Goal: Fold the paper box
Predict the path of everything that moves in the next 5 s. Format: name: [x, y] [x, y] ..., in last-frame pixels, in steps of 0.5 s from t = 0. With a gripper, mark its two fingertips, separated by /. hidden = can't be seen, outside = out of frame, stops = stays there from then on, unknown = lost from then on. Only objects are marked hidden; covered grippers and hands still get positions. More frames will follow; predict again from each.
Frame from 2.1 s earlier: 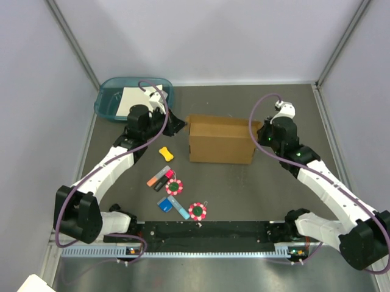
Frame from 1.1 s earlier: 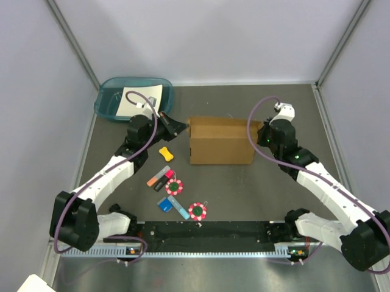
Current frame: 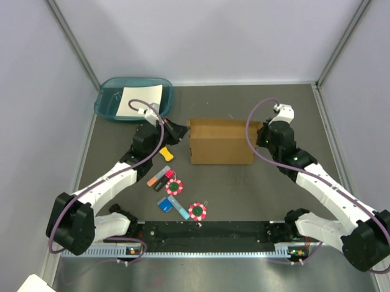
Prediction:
robot's left gripper: [189, 128]/[189, 128] [189, 131]/[189, 131] [190, 135]/[190, 135] [190, 137]/[190, 137] [190, 138]/[190, 138] [188, 141]/[188, 141] [187, 140]/[187, 140] [187, 137]/[187, 137] stops
robot's right gripper: [259, 132]/[259, 132] [259, 133]/[259, 133] [260, 135]/[260, 135] [259, 135]/[259, 135] [260, 136]/[260, 136] [259, 136]/[259, 136] [258, 138]/[264, 139] [260, 139]/[266, 140] [260, 131]/[266, 132] [260, 128]/[264, 128] [261, 130]/[261, 130]

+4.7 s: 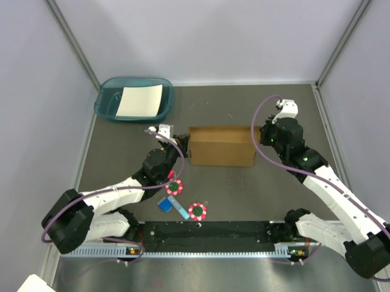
robot's left gripper: [188, 136]/[188, 136] [188, 136]/[188, 136] [183, 139]/[188, 140] [173, 141]/[182, 142] [180, 128]/[192, 131] [182, 132]/[189, 134] [189, 130]/[191, 131] [189, 132]/[189, 132] [191, 132]/[191, 132] [192, 134]/[192, 134] [192, 136]/[192, 136]
robot's right gripper: [261, 128]/[261, 128] [261, 135]/[261, 135] stops

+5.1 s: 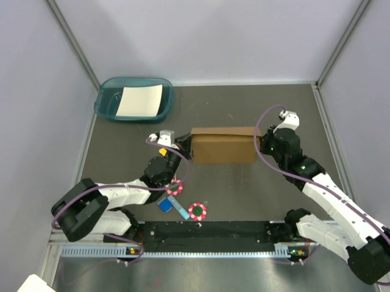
brown cardboard box: [225, 145] [226, 144] [228, 144] [229, 145] [226, 141] [222, 144] [221, 145] [221, 145] [217, 143] stops
robot's left gripper: [192, 136]/[192, 136] [193, 138]/[193, 138] [195, 137]/[195, 137] [195, 139]/[199, 139] [192, 149]/[198, 149] [184, 156]/[190, 158] [177, 156]/[193, 157] [179, 160]/[194, 159] [179, 156]/[192, 153] [180, 155]/[192, 151] [170, 144]/[177, 140]
robot's right gripper: [262, 138]/[262, 138] [262, 138]/[263, 138] [262, 141]/[272, 142] [257, 131]/[257, 131] [254, 134]/[254, 134] [255, 140]/[255, 140] [252, 139]/[261, 142] [250, 146]/[259, 150] [244, 146]/[251, 150] [241, 148]/[248, 151] [256, 148]/[257, 149]

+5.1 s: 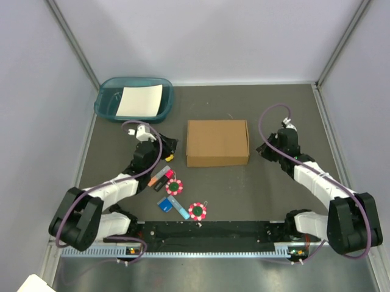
brown cardboard box: [218, 143] [218, 143] [218, 143] [218, 143] [220, 147] [221, 151] [223, 154] stops
robot's left gripper: [171, 142]/[176, 140] [180, 153]/[180, 153] [185, 150]/[185, 150] [185, 145]/[185, 145] [185, 142]/[185, 142] [185, 140]/[185, 140] [187, 145]/[187, 145] [180, 146]/[183, 145] [162, 144]/[167, 141] [172, 127]/[175, 125] [192, 119]/[192, 119]
robot's right gripper: [257, 149]/[257, 149] [256, 154]/[256, 154] [249, 154]/[249, 154] [252, 150]/[252, 150] [256, 151]/[256, 151] [259, 143]/[259, 143] [259, 153]/[259, 153] [267, 150]/[267, 150] [254, 126]/[254, 126] [242, 140]/[242, 140] [242, 140]/[242, 140]

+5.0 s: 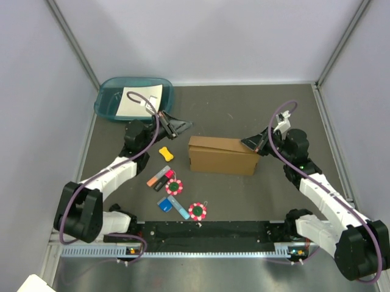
brown cardboard box: [224, 156] [224, 156] [224, 156] [225, 157] [226, 158] [227, 160] [228, 161] [225, 178] [225, 194] [226, 190] [228, 175]
robot's left gripper: [194, 123]/[194, 123] [198, 140]/[198, 140] [198, 123]/[198, 123] [198, 147]/[198, 147] [191, 130]/[195, 130] [179, 140]/[191, 138] [193, 153]/[196, 153] [170, 168]/[182, 172] [178, 179]/[193, 178] [191, 185]/[201, 185] [194, 169]/[204, 170]
robot's right gripper: [242, 140]/[242, 140] [241, 141]/[241, 141] [242, 140]/[242, 140] [242, 141]/[242, 141] [246, 138]/[248, 138] [255, 143]/[264, 146] [258, 150]/[263, 152] [258, 171]/[267, 173] [254, 176]/[266, 181] [249, 182]/[255, 185] [253, 165]/[257, 166]

